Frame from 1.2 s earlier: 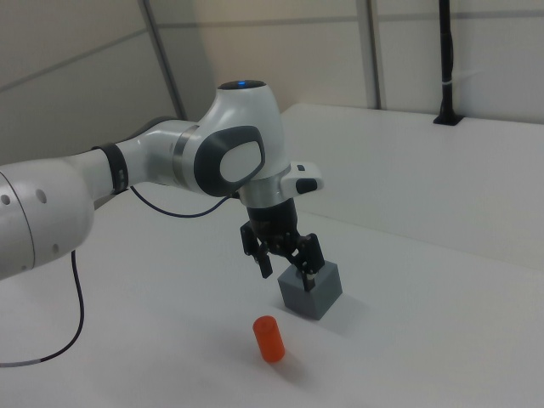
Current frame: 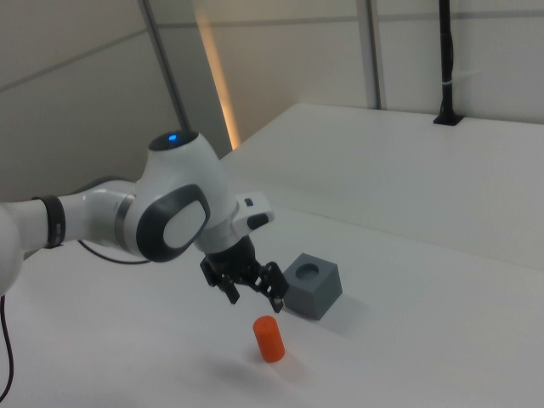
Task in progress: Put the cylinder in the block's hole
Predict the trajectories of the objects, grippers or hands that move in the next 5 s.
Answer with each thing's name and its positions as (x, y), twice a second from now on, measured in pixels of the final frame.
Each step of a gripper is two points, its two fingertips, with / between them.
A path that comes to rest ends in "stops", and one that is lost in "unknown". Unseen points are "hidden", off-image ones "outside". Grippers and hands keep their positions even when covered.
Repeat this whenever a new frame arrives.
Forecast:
orange cylinder: (269, 339) (266, 338) (264, 338) (275, 313) (289, 282) (300, 258) (301, 260) (301, 261) stops
gripper: (278, 308)/(238, 300) (278, 324)/(239, 317) (273, 331)/(248, 327) (285, 298)/(265, 293) (296, 245)/(276, 238) (308, 257)/(289, 249) (308, 258)/(289, 251) (308, 257)/(289, 249) (311, 257)/(290, 249) (307, 266)/(270, 254) (302, 286)/(264, 275)

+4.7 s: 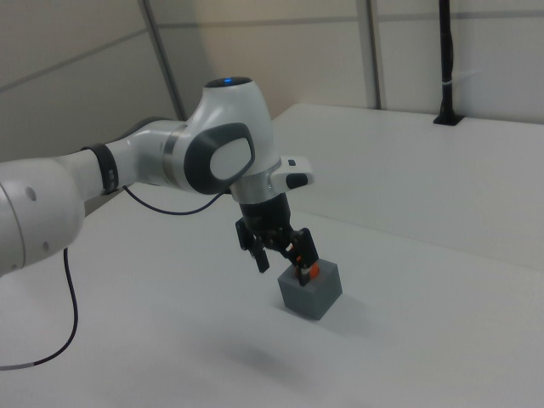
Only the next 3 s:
gripper: (304, 284)/(267, 272) (300, 285)/(261, 275) (292, 267)/(252, 258) (291, 268)/(252, 259) (293, 273)/(254, 264) stops

